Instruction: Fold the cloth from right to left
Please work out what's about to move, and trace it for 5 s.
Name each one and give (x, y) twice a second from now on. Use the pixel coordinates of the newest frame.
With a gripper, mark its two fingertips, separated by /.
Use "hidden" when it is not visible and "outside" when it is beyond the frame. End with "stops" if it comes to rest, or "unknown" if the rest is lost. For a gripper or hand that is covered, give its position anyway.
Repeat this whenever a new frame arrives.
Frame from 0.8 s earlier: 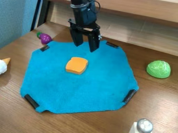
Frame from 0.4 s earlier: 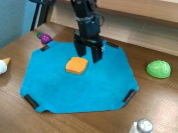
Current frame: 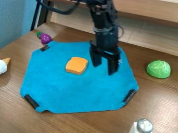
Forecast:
blue cloth with black corner strips: (79, 78) (79, 78) (79, 78) (80, 78) (85, 81) (78, 78) (74, 74) (70, 72) (65, 72) (63, 72) (63, 72)
orange toy bread slice: (77, 66) (77, 66) (77, 66) (78, 66) (86, 69) (87, 70) hidden hidden hidden hidden hidden
black robot gripper: (97, 65)/(112, 74) (113, 79)/(129, 90) (118, 89)/(135, 101) (123, 94)/(134, 102) (132, 101)/(135, 102) (115, 76)/(118, 77) (91, 59)/(94, 59) (70, 52)/(73, 52) (57, 55)/(60, 54) (54, 57)/(61, 58) (54, 55)/(67, 58)

